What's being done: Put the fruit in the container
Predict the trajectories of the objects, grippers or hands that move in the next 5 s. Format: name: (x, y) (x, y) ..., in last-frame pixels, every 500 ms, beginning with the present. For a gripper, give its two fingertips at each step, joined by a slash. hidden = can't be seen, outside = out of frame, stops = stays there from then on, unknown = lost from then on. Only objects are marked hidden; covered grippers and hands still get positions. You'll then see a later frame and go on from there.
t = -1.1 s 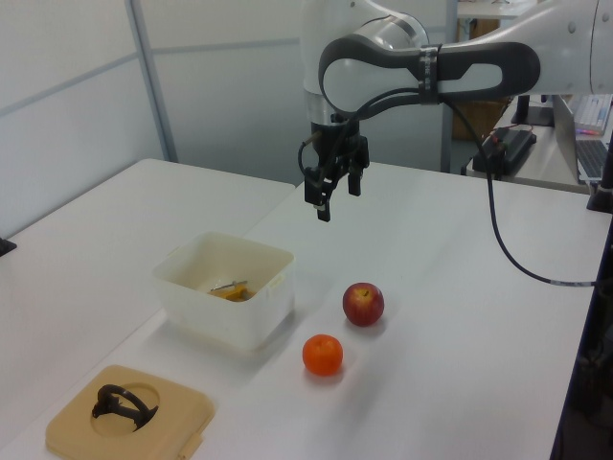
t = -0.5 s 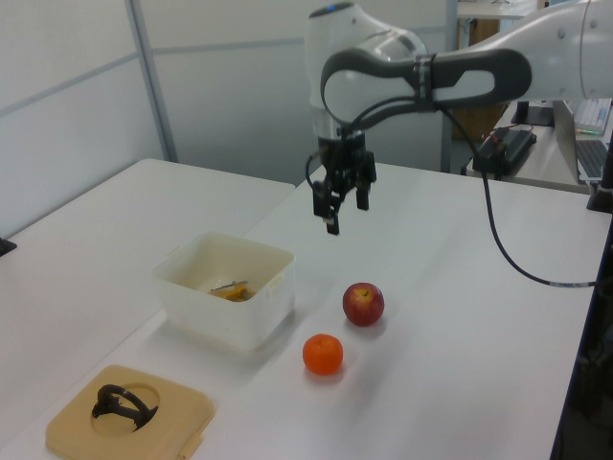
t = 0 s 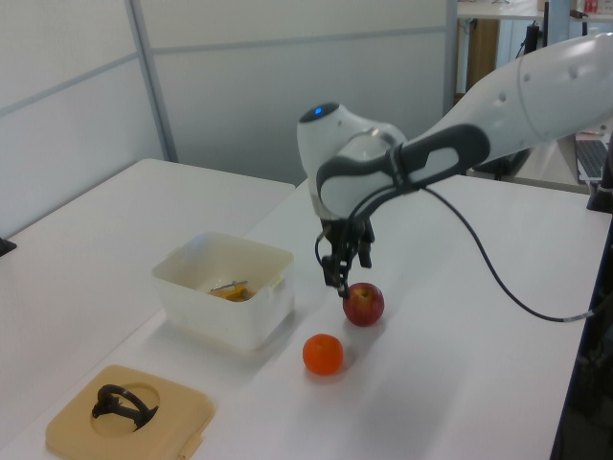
red apple: (363, 304) (363, 303) (354, 281) (306, 229) (261, 272) (264, 285) stops
orange: (323, 355) (323, 355) (323, 355) (323, 355) (323, 355) (323, 355) (323, 355) (322, 354) (312, 331) (279, 242) (231, 255)
gripper: (366, 269)/(345, 296) (371, 289)/(354, 320) (368, 279)/(353, 307) (308, 204)/(284, 229) (245, 250)/(217, 273) (274, 250)/(243, 273) (322, 290)/(304, 322) (335, 336)/(324, 372) (324, 333)/(312, 363) (288, 235)/(270, 260) (244, 250)/(216, 266)

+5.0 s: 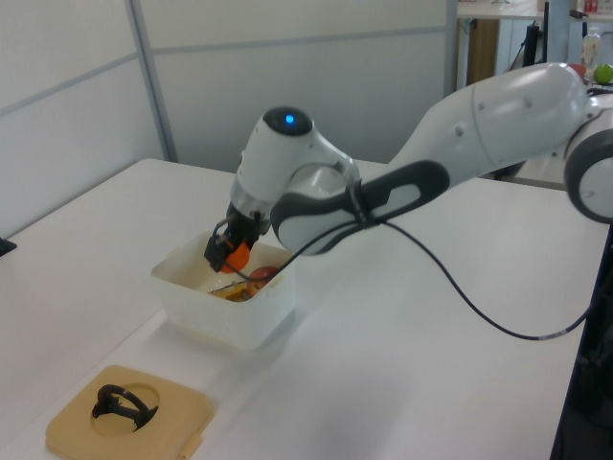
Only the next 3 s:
orange: (231, 255) (215, 300) (211, 306) stops
gripper: (244, 250)/(216, 266) (247, 257)/(213, 275) (325, 223)/(297, 248) (384, 179)/(360, 206) stops

